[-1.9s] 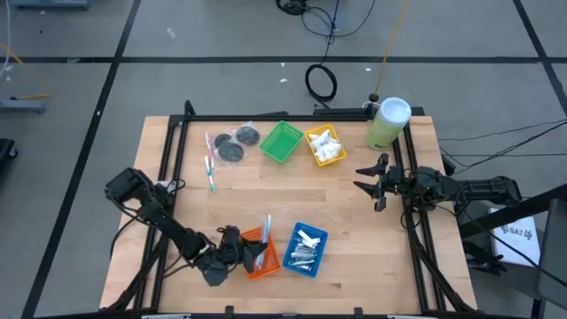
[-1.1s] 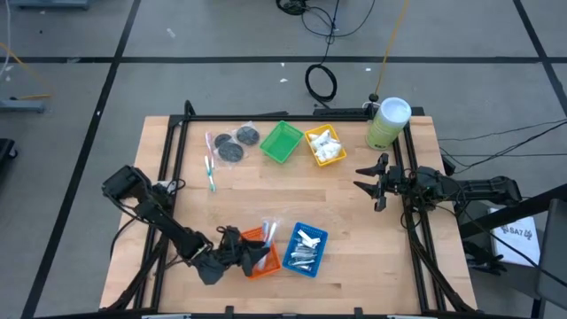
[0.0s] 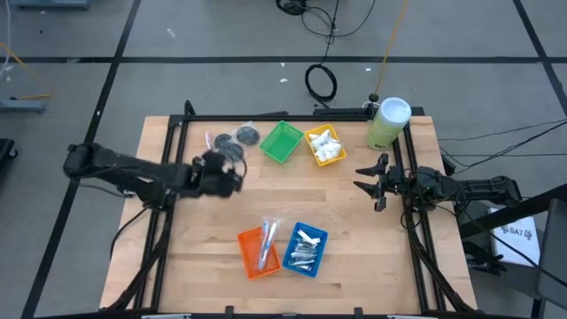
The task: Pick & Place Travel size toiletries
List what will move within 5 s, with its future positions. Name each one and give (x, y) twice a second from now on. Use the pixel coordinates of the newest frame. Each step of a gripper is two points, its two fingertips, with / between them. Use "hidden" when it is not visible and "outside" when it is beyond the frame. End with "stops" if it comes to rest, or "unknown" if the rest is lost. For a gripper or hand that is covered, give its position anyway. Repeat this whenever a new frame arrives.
pink wrapped toothbrush: (210, 151) (210, 151) (210, 151) (210, 150) (209, 149) (214, 147) (236, 170) (249, 203) (254, 236) (262, 242) (260, 241)
robot's left gripper: (226, 162)/(235, 166) (200, 148)/(211, 146) (203, 148)/(213, 146) (202, 150)/(212, 148) (205, 150)/(209, 149) (210, 142)/(211, 142) (236, 163)/(237, 163) (264, 205)/(264, 205) (258, 237)/(258, 237) (264, 239)/(267, 243) (263, 234)/(268, 241)

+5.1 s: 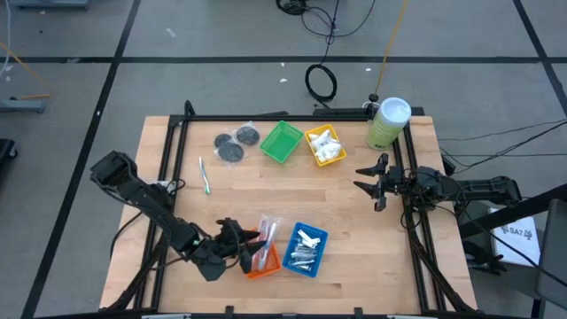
teal and white toothbrush: (205, 175) (205, 175) (205, 175) (205, 175) (204, 175) (203, 175) (215, 175) (241, 184) (267, 200) (268, 237) (265, 243)
robot's left gripper: (262, 233)/(267, 242) (246, 206)/(253, 211) (218, 184)/(228, 183) (198, 176)/(208, 174) (194, 175)/(204, 173) (201, 173)/(204, 173) (212, 169)/(212, 169) (243, 175)/(243, 175) (269, 199)/(270, 199) (271, 236)/(272, 236) (265, 247)/(266, 248)

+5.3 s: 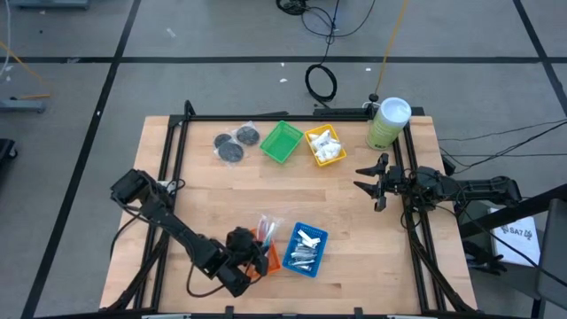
wrapped dark round pad: (230, 152) (230, 152) (230, 152) hidden hidden hidden hidden (246, 169) stops
wrapped dark round pad: (224, 143) hidden hidden hidden hidden hidden hidden (239, 136) stops
wrapped dark round pad: (247, 136) (247, 136) (247, 136) (252, 135) (257, 135) stops
robot's left gripper: (265, 242)/(270, 246) (260, 200)/(270, 210) (234, 140)/(248, 142) (227, 149)/(239, 151) (225, 156)/(236, 157) (233, 161)/(234, 161) (239, 153)/(239, 153) (247, 150)/(247, 150) (223, 173)/(232, 175) (227, 172)/(241, 176) (229, 172)/(237, 175)

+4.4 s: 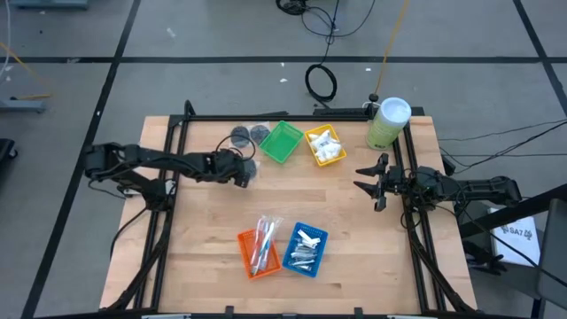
wrapped dark round pad: (245, 168) (244, 169) (243, 169) hidden (237, 180) (239, 180) (239, 181) (240, 181) (242, 180) (244, 180) (247, 176)
robot's left gripper: (228, 171)/(242, 176) (228, 173)/(238, 176) (233, 175)/(233, 175) (224, 189)/(224, 189) (222, 182)/(222, 182) (225, 177)/(227, 178) (219, 173)/(227, 176) (236, 177)/(242, 183) (238, 177)/(248, 186) (242, 183)/(246, 187) (246, 179)/(246, 179)

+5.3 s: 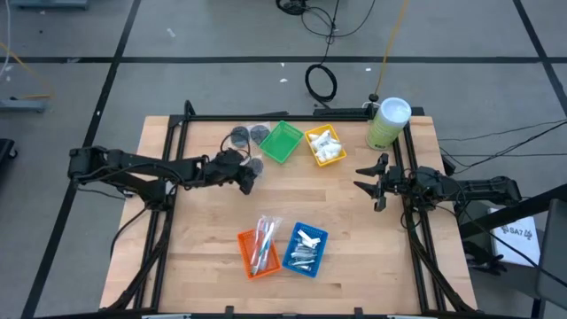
wrapped dark round pad: (252, 167) (262, 138) (280, 134) (286, 138) (285, 138) (285, 139) (283, 143) stops
robot's left gripper: (252, 169)/(252, 169) (264, 140)/(264, 140) (282, 132)/(282, 132) (283, 132)/(286, 134) (258, 118)/(267, 122) (277, 134)/(283, 137) (281, 142)/(286, 144) (250, 117)/(255, 119) (249, 132)/(255, 134) (238, 128)/(252, 130) (234, 122)/(248, 124)

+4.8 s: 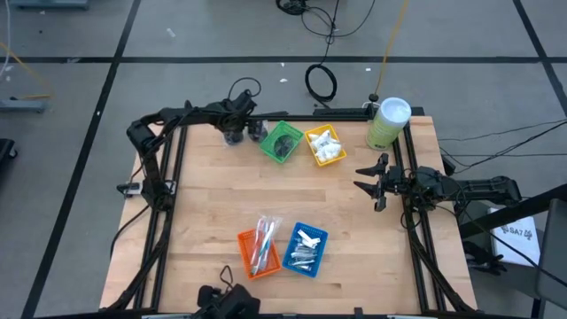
wrapped dark round pad: (233, 135) (233, 135) (232, 135) (231, 135) (231, 136) (235, 140) (240, 140) (279, 135) (283, 142) stops
robot's left gripper: (237, 127)/(251, 129) (231, 122)/(245, 124) (229, 125)/(242, 127) (232, 129)/(236, 129) (232, 137)/(238, 138) (241, 145)/(241, 145) (245, 131)/(245, 131) (286, 129)/(286, 129) (291, 137)/(291, 137) (281, 131)/(289, 134) (245, 124)/(255, 124)

